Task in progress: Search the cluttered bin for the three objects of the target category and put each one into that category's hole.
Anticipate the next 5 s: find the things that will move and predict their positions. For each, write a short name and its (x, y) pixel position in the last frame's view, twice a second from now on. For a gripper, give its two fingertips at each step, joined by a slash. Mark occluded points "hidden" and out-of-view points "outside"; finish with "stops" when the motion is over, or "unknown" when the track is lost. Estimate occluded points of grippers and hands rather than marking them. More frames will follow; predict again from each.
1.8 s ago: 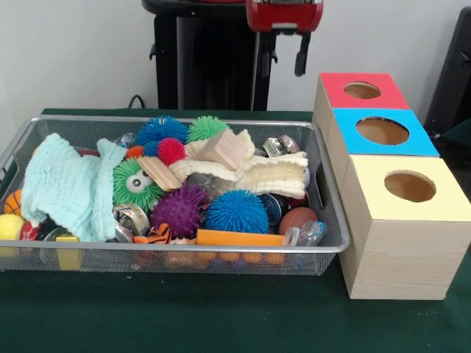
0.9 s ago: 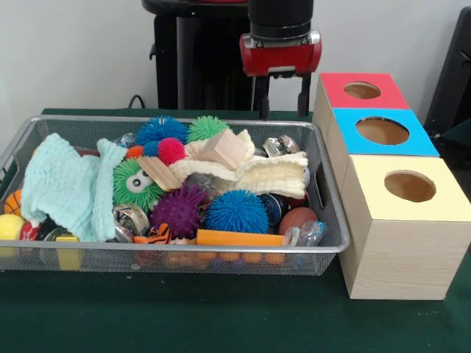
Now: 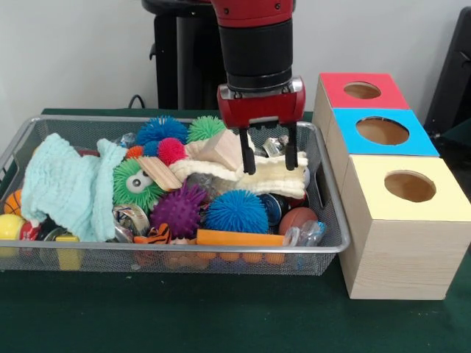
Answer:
gripper: (282, 169)/(252, 173) (280, 178)/(249, 183) (246, 190)/(214, 195) (235, 199)/(202, 204) (235, 200)/(202, 206) (217, 200)/(183, 206) (205, 197)/(171, 203) (209, 214)/(174, 220) (221, 238)/(189, 245) (213, 227)/(182, 233) (176, 199)/(143, 201)

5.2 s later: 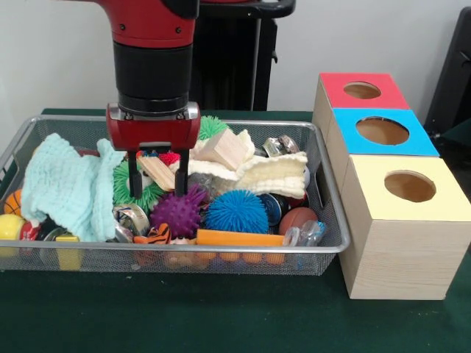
orange striped tiger plush: (151, 245) (151, 245) (151, 245) (151, 245) (149, 245) (146, 246) (144, 246) (144, 246) (142, 246) stops
gripper: (171, 197)/(138, 199) (170, 205)/(139, 207) (178, 219)/(150, 221) (181, 217)/(154, 220) (174, 223)/(146, 225) (160, 242)/(131, 244) (157, 247)/(127, 248) (157, 247)/(128, 249) (153, 254)/(124, 256) (148, 254)/(119, 255) (148, 256)/(119, 257)

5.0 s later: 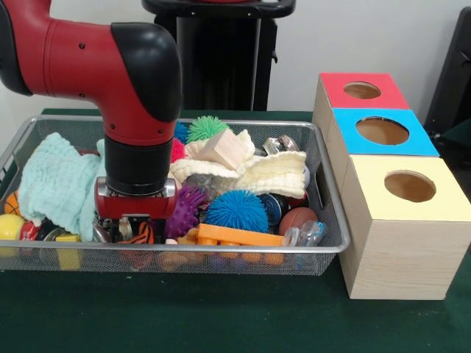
orange striped tiger plush: (138, 246) (136, 246) (139, 240) (197, 171) (250, 108) (256, 75) (260, 58) (280, 45) (299, 35) (308, 21) (324, 12)
tan monkey plush: (182, 253) (182, 252) (183, 252) (216, 209) (267, 154) (273, 121) (276, 100) (293, 84) (311, 74) (319, 61) (335, 53)
gripper: (148, 256)/(119, 257) (136, 257)/(134, 257) (142, 251)/(141, 251) (189, 189)/(187, 189) (251, 116)/(250, 116) (256, 84)/(255, 84) (259, 66)/(257, 66) (279, 52)/(277, 52) (297, 42)/(296, 42) (307, 28)/(305, 28) (323, 18)/(321, 18)

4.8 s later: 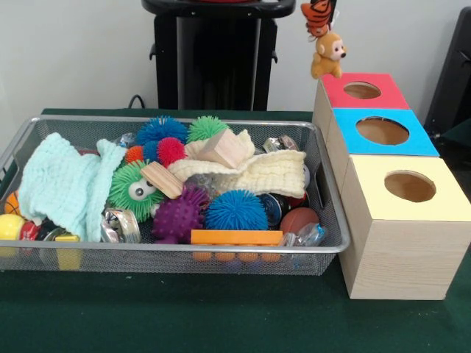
orange striped tiger plush: (317, 14) (333, 9) (338, 10) (342, 16) (341, 29) (339, 36) (343, 37) (365, 31) (372, 27) stops
tan monkey plush: (328, 55) (344, 50) (349, 52) (353, 57) (353, 68) (350, 72) (354, 71) (373, 65) (380, 64) (380, 69) (381, 70)
gripper: (315, 22)/(313, 22) (331, 16)/(329, 16) (338, 15)/(337, 15) (340, 21)/(339, 21) (341, 37)/(339, 37) (337, 42)/(336, 41) (342, 42)/(340, 42) (364, 37)/(363, 37) (370, 33)/(369, 33) (367, 36)/(365, 36) (371, 38)/(369, 38)

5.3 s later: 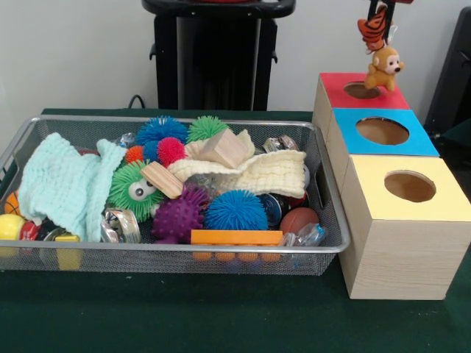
orange striped tiger plush: (373, 29) (356, 27) (327, 26) (319, 31) (325, 28) (326, 26) (332, 28) (341, 30) (346, 31) (346, 32) (351, 29)
tan monkey plush: (383, 68) (367, 66) (339, 67) (329, 72) (332, 67) (333, 64) (338, 66) (344, 68) (347, 69) (349, 69) (361, 68)
gripper: (371, 35)/(369, 35) (351, 28)/(350, 28) (323, 34)/(321, 34) (318, 38)/(317, 37) (325, 32)/(324, 32) (326, 30)/(324, 30) (332, 33)/(331, 32) (344, 37)/(343, 36) (344, 39)/(343, 38) (345, 38)/(343, 38) (353, 34)/(352, 33)

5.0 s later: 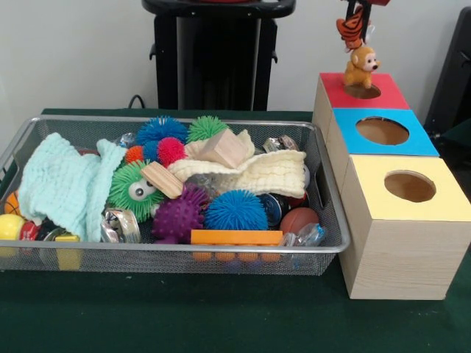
orange striped tiger plush: (351, 29) (358, 29) (359, 35) (353, 40) (348, 44) (351, 41) (358, 34) (360, 34) (359, 38) (355, 49) (352, 57)
tan monkey plush: (361, 68) (367, 69) (367, 76) (364, 81) (362, 82) (363, 79) (367, 74) (369, 73) (368, 76) (366, 85) (364, 91)
gripper: (351, 34)/(350, 34) (364, 34)/(363, 33) (360, 42)/(359, 42) (353, 47)/(352, 47) (347, 51)/(346, 51) (351, 46)/(350, 46) (359, 40)/(357, 39) (360, 39)/(359, 39) (359, 44)/(357, 44) (352, 59)/(351, 59) (350, 70)/(349, 70)

